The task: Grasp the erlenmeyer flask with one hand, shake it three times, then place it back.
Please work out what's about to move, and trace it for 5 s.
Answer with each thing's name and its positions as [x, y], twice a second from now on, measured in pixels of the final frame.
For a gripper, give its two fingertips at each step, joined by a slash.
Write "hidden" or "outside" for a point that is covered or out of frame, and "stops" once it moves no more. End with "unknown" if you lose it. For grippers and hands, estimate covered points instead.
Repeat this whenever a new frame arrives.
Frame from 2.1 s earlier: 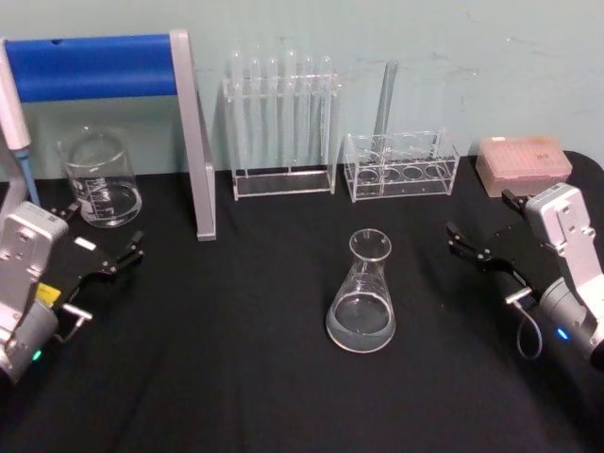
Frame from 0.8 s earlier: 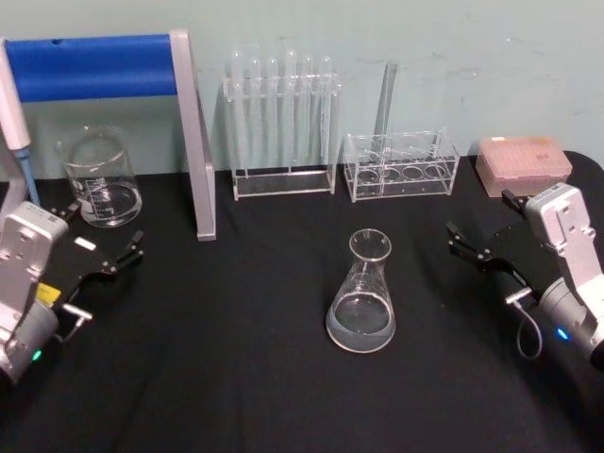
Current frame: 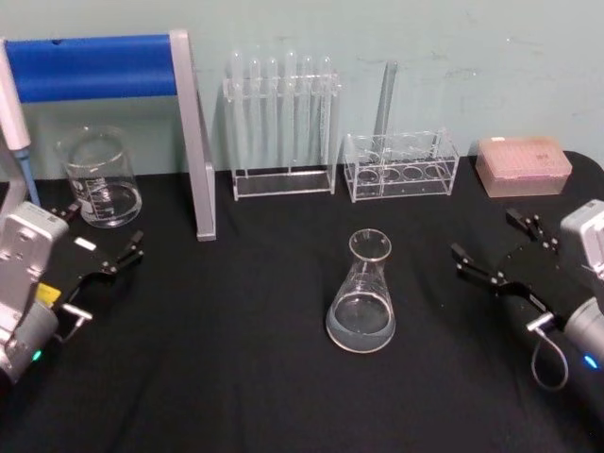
glass erlenmeyer flask: [362, 296] [362, 296] [362, 296] [362, 296] [362, 296] [362, 296] [362, 296] [365, 295] [372, 278] [381, 252] [382, 247]
robot's right gripper: [459, 249]/[511, 215] [444, 282]/[492, 246] [401, 303]/[446, 261] [367, 295]/[411, 254] [347, 275]/[392, 238] [340, 266]/[385, 230] [342, 265]/[384, 232] [351, 256]/[374, 239] [357, 249]/[378, 233] [370, 209]/[393, 194] [373, 201]/[396, 185]

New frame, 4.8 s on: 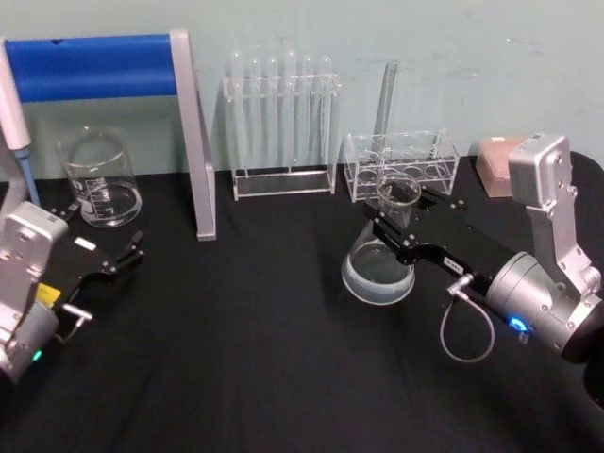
glass erlenmeyer flask: [383, 245] [380, 249] [370, 259] [355, 273] [339, 287] [384, 246] [411, 220] [388, 237] [365, 253] [349, 268] [348, 269]
robot's right gripper: [373, 202]/[395, 186] [374, 203]/[397, 187] [346, 227]/[368, 209] [307, 268]/[328, 245] [311, 260]/[332, 238] [371, 195]/[394, 180] [433, 161]/[457, 150] [422, 167]/[446, 155] [356, 206]/[379, 190] [320, 239]/[342, 220] [331, 226]/[353, 208]

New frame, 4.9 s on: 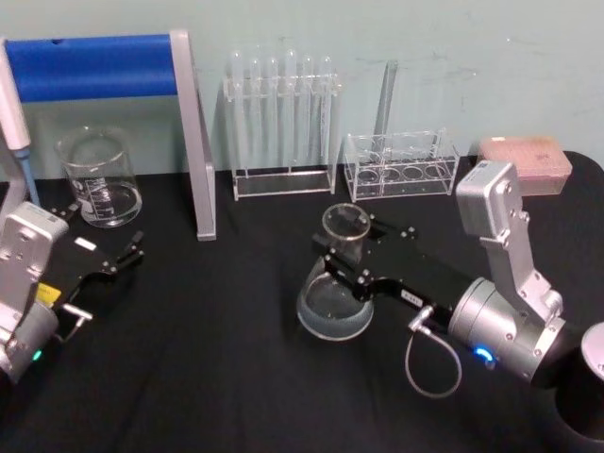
glass erlenmeyer flask: [338, 278] [390, 233] [431, 204] [428, 208] [387, 237] [342, 271] [324, 293] [359, 254] [409, 214] [442, 195] [424, 205]
robot's right gripper: [322, 236]/[344, 217] [375, 188]/[399, 173] [428, 158]/[453, 147] [427, 160]/[452, 149] [365, 197]/[388, 182] [323, 232]/[345, 213] [303, 255]/[324, 233] [342, 213]/[365, 196] [397, 171]/[421, 159] [438, 150]/[463, 140] [418, 160]/[443, 149]

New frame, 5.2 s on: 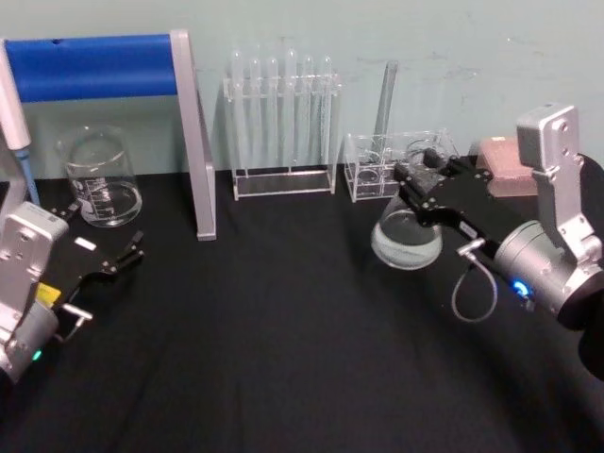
glass erlenmeyer flask: [412, 211] [386, 227] [380, 237] [372, 252] [364, 271] [358, 285] [358, 290] [357, 294] stops
robot's right gripper: [402, 168]/[426, 156] [375, 183]/[399, 169] [369, 193]/[392, 180] [360, 211]/[383, 197] [348, 234]/[370, 219] [343, 248]/[364, 233] [342, 256]/[363, 240] [342, 257]/[363, 241] [336, 260]/[369, 236] [330, 266]/[376, 231] [347, 281]/[391, 245]

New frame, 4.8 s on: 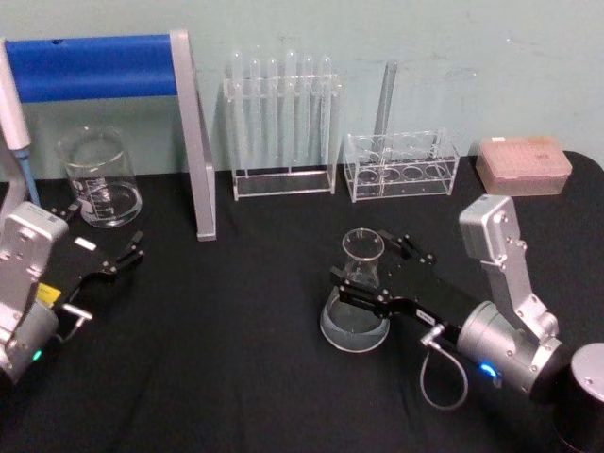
robot's right gripper: [336, 271]/[382, 236] [375, 302]/[419, 262] [424, 288]/[471, 252] [451, 214]/[507, 189] [446, 208]/[503, 180] stops

